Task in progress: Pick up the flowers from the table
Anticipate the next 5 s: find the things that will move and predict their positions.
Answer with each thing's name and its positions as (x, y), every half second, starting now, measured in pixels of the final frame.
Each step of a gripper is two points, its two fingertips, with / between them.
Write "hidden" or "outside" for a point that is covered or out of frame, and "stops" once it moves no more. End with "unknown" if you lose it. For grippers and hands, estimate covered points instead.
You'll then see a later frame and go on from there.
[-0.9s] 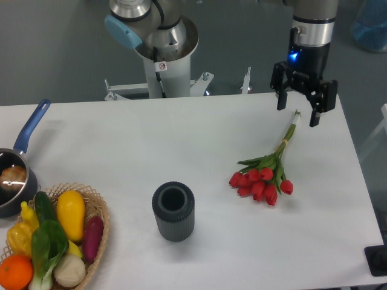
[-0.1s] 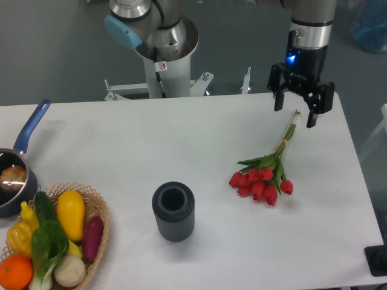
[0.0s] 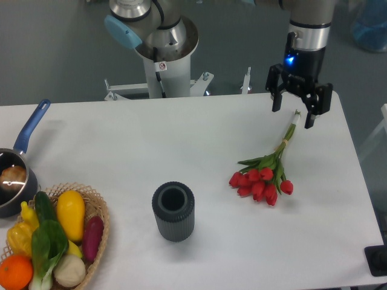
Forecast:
gripper: (307, 126)/(277, 111) (298, 130)/(269, 115) (294, 142)/(261, 127) (293, 149)/(260, 134) (300, 147)/(268, 134) (299, 144)/(270, 130) (295, 148)/(269, 131) (293, 150)/(268, 132) (292, 156)/(268, 138) stops

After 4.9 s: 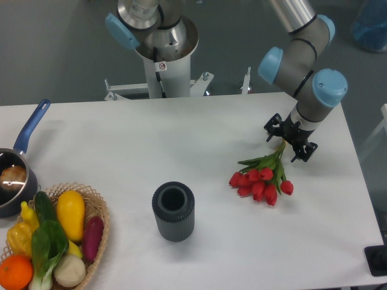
red tulip bouquet: (267, 170) (267, 170) (267, 170) (267, 170) (265, 169) (262, 167) (267, 168) (273, 172) (281, 173) (287, 160) (288, 147)
gripper: (292, 159)/(270, 140) (290, 157)/(272, 142) (289, 156)/(273, 144) (287, 154)/(276, 145) (285, 153)/(279, 147) (284, 152)/(280, 148) (292, 151)/(287, 147) (298, 154)/(293, 151) (306, 159)/(300, 156) (304, 157)/(297, 154) (294, 156)/(286, 152)

